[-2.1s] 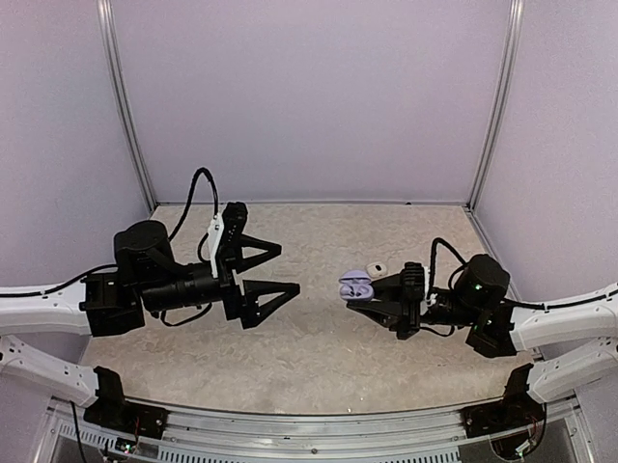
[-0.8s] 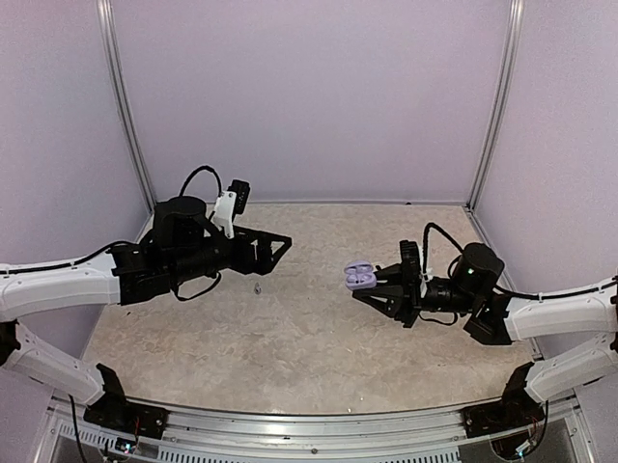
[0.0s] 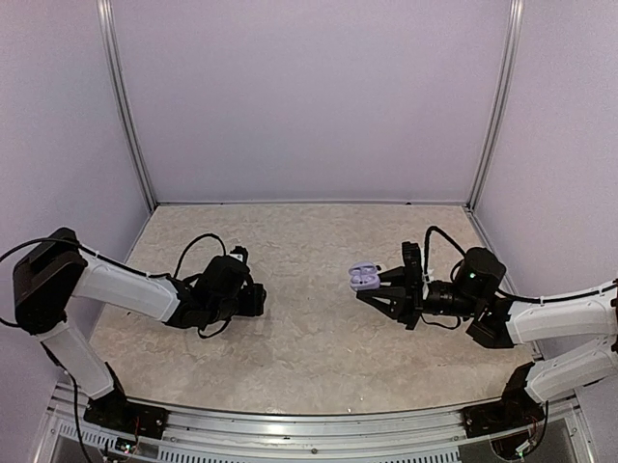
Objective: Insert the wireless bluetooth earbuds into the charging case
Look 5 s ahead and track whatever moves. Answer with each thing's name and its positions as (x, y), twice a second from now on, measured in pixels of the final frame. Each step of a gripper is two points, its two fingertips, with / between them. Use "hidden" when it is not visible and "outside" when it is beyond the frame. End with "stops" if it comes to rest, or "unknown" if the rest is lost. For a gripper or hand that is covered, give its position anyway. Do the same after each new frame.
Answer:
purple charging case: (364, 277) (365, 276) (366, 274) (370, 276) (372, 275) (373, 275) (373, 275) (372, 278) (368, 286) (356, 300) (345, 305)
purple earbud: hidden hidden hidden (313, 336) (312, 336) (312, 336) (312, 336) (311, 335) (313, 324) (321, 309) (325, 312)
purple earbud: (371, 279) (372, 278) (373, 276) (376, 277) (378, 277) (379, 277) (379, 277) (377, 279) (374, 288) (362, 303) (350, 307)
robot's left gripper: (239, 292)/(265, 294) (249, 296)/(265, 296) (256, 292)/(262, 292) (304, 334)/(308, 338) (295, 335)/(305, 350) (301, 335)/(309, 348) (306, 333)/(312, 341) (307, 334)/(310, 338) (305, 323)/(308, 328) (313, 312)/(316, 318) (316, 315)/(319, 321)
robot's right gripper: (359, 292)/(360, 283) (359, 292)/(360, 283) (361, 289)/(362, 280) (364, 291)/(366, 281) (366, 290)/(368, 281) (366, 290)/(368, 281) (366, 290)/(368, 281) (366, 290)/(368, 281) (364, 300)/(365, 291) (352, 319)/(353, 309) (343, 317)/(344, 307)

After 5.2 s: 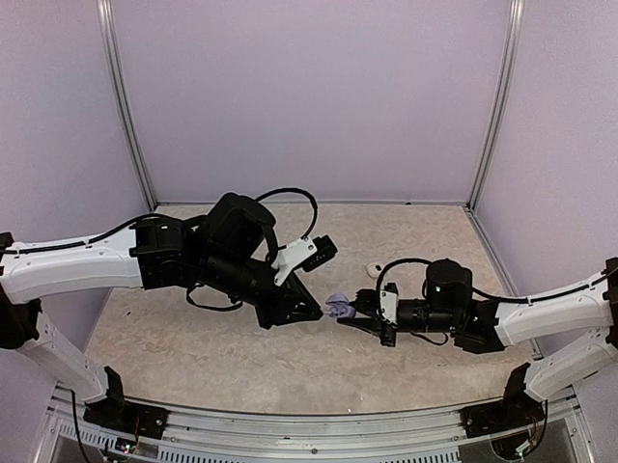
purple charging case: (340, 307) (335, 311) (334, 313) (333, 314) (333, 315) (331, 316) (330, 319) (329, 320) (327, 326) stops
purple earbud: (326, 313) (326, 322) (326, 322) (327, 321) (328, 322) (328, 325) (326, 329) stops
robot's left gripper: (318, 311)/(320, 316) (318, 321)/(321, 326) (319, 320)/(322, 324) (320, 317)/(323, 321) (321, 319)/(323, 322) (322, 323)/(325, 326) (321, 327)/(324, 330) stops
robot's right gripper: (339, 321)/(340, 310) (335, 323)/(337, 312) (335, 325)/(337, 314) (334, 327)/(335, 316) (334, 327)/(336, 317) (334, 328)/(335, 317) (332, 333)/(334, 322) (333, 331)/(334, 321) (331, 337)/(332, 326) stops

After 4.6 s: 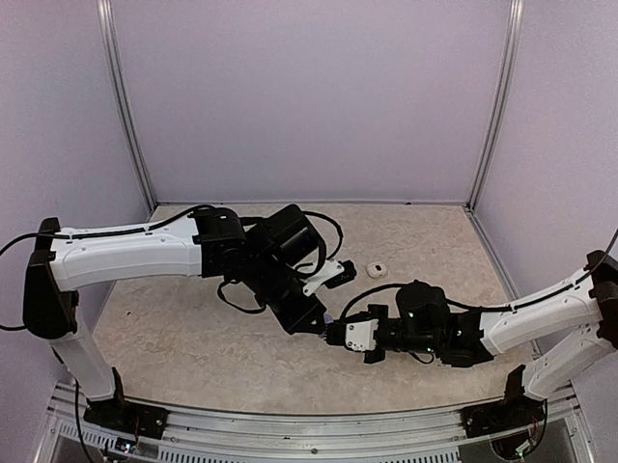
purple charging case: (326, 325) (328, 326) (331, 325) (334, 321) (339, 325) (343, 331) (342, 332) (341, 329) (340, 326) stops
purple earbud: (324, 332) (327, 333) (329, 331) (329, 328) (334, 333) (339, 340) (339, 340) hidden hidden hidden (333, 329)
purple earbud: hidden hidden hidden (341, 324) (346, 328) (350, 333) (350, 334) (349, 332) (348, 329) stops
robot's left gripper: (322, 331)/(323, 332) (323, 331)/(323, 332) (322, 322)/(327, 329) (308, 278)/(324, 302) (277, 251)/(293, 301) (317, 285)/(323, 345) (334, 291)/(336, 349) (340, 297)/(341, 349) (343, 294)/(345, 340) (341, 292)/(344, 330) (342, 279)/(350, 311)
robot's right gripper: (330, 335)/(331, 325) (330, 337)/(330, 327) (331, 334)/(333, 324) (332, 334)/(333, 323) (338, 332)/(338, 320) (341, 347)/(339, 335) (340, 348)/(337, 336) (339, 349)/(336, 337) (337, 345)/(334, 333) (335, 340)/(333, 328) (334, 340)/(332, 328)

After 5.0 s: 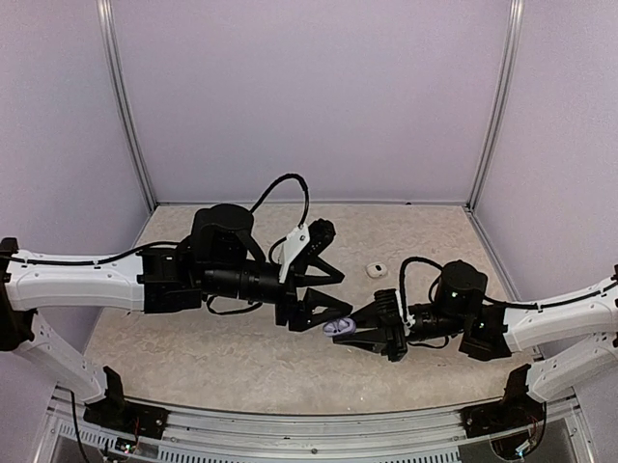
purple charging case: (339, 323) (339, 322) (339, 323) (340, 327) (341, 332) (340, 327) (339, 323) (341, 321) (345, 320) (343, 314) (351, 289)
robot's left gripper: (341, 277)/(350, 308) (336, 269)/(345, 307) (334, 267)/(342, 308) (340, 278)/(348, 316) (348, 284)/(356, 325) (345, 271)/(356, 323) (327, 286)/(332, 342) (339, 310)/(338, 361) (343, 310)/(345, 364) (345, 308)/(349, 362) (310, 245)/(340, 297)
robot's right gripper: (334, 340)/(333, 328) (334, 339)/(333, 327) (335, 339)/(334, 327) (335, 341)/(334, 329) (336, 348)/(334, 336) (335, 345)/(334, 333) (335, 343)/(333, 331) (336, 337)/(335, 325) (340, 332)/(338, 321) (339, 332)/(336, 323) (342, 303)/(342, 295)

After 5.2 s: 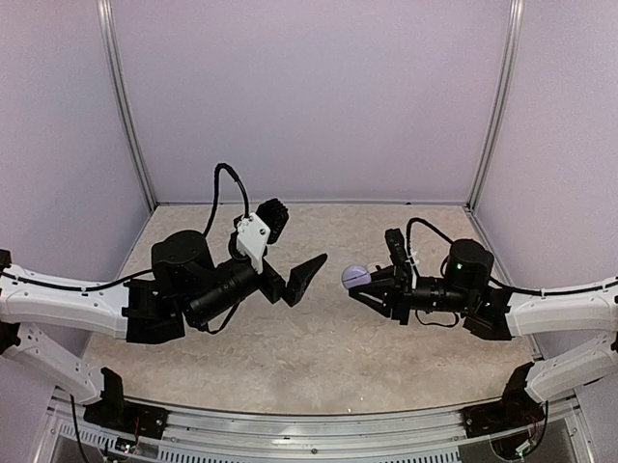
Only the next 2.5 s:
robot's left gripper: (286, 219)/(326, 257) (262, 208)/(305, 225) (250, 216)/(293, 227) (241, 221)/(283, 230) (239, 213)/(278, 215) (217, 228)/(252, 223)
robot's right gripper: (351, 290)/(353, 284) (370, 289)/(374, 289) (352, 284)/(356, 284) (350, 286)/(357, 286) (358, 279)/(372, 278) (397, 236)/(420, 232)

